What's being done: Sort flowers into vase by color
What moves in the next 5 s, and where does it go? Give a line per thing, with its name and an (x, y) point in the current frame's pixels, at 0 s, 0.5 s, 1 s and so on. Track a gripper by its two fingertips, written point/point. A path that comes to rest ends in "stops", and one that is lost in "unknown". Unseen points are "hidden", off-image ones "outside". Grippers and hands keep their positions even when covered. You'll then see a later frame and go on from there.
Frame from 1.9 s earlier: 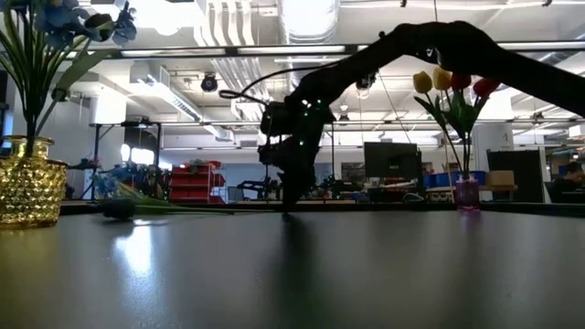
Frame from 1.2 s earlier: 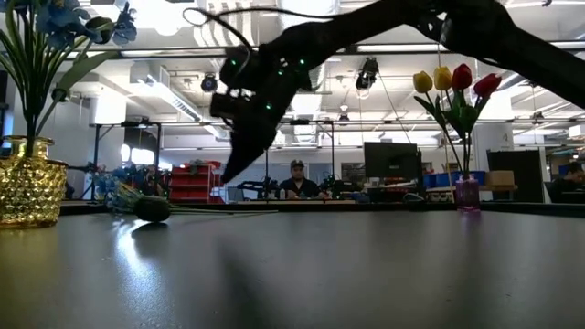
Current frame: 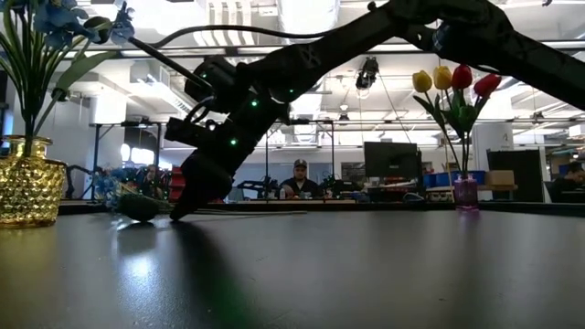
dark long-stemmed flower: (203, 211) (221, 113) (233, 45) (234, 19) hidden hidden hidden hidden (33, 26) (39, 55) (43, 65)
right gripper: (170, 218)/(174, 220) (178, 102)/(182, 105) (183, 32)/(186, 36) outside outside outside outside outside outside outside outside

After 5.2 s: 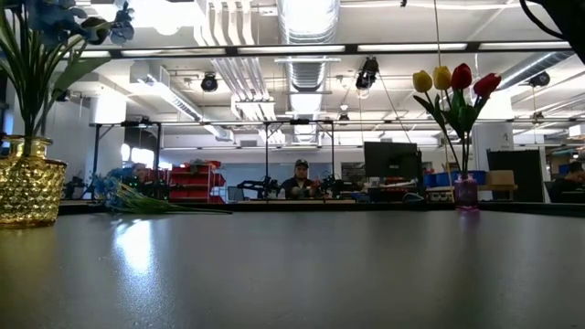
dark long-stemmed flower: (44, 69) (44, 69) (44, 69) (44, 69) (44, 69) (46, 72) (57, 90) (59, 94) stops
blue flower bunch: (151, 196) (151, 196) (151, 196) (151, 196) (151, 196) (151, 197) (152, 197) (163, 198) (189, 200) (206, 190) (201, 163)
right gripper: outside outside outside (196, 82)/(216, 92) (210, 171)/(228, 174) (218, 207)/(228, 208) (222, 212)/(227, 213) (271, 201)/(275, 202) (254, 197)/(264, 195) (214, 192)/(228, 189) (218, 176)/(226, 176)

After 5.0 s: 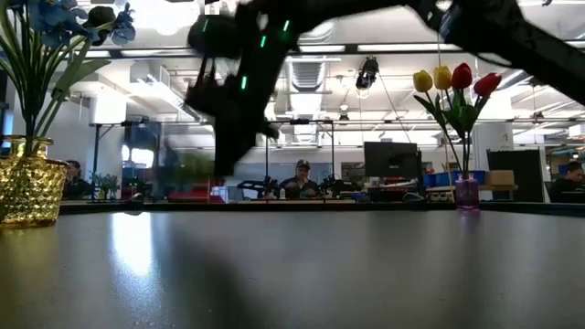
dark long-stemmed flower: (59, 95) (59, 95) (59, 95) (59, 95) (59, 95) (59, 95) (59, 95) (59, 95) (48, 93) (38, 90) (43, 93)
blue flower bunch: (201, 163) (207, 9) hidden hidden hidden hidden (23, 7) (41, 27) (32, 46) (20, 46) (23, 50)
gold textured glass vase: (27, 182) (27, 182) (27, 182) (27, 182) (27, 182) (27, 182) (27, 182) (27, 182) (16, 182) (10, 181) (10, 181)
right gripper: (218, 176)/(226, 176) (213, 19)/(218, 24) outside outside outside outside outside outside outside outside outside

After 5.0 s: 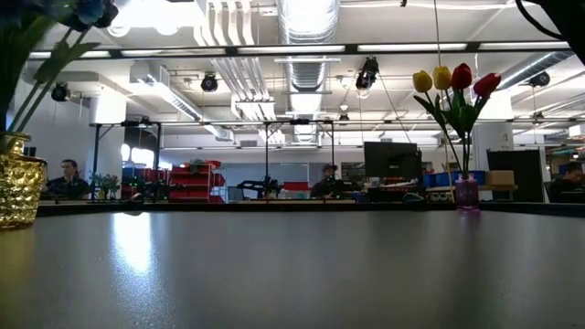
blue flower bunch: (23, 50) (29, 67) (32, 74) (32, 75) (32, 76) (32, 76) (29, 77) (23, 77) stops
right gripper: outside outside outside outside outside outside (390, 5)/(393, 5) (414, 31)/(416, 28) (419, 62)/(421, 58) (432, 107)/(435, 104) (437, 111)/(440, 108)
left gripper: outside outside outside outside outside outside (109, 104)/(113, 107) (122, 117)/(125, 120) stops

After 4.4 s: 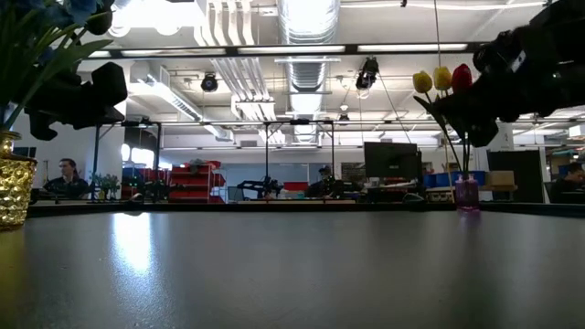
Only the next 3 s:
right gripper: (431, 106)/(434, 103) (436, 110)/(439, 107) (441, 114)/(444, 112) stops

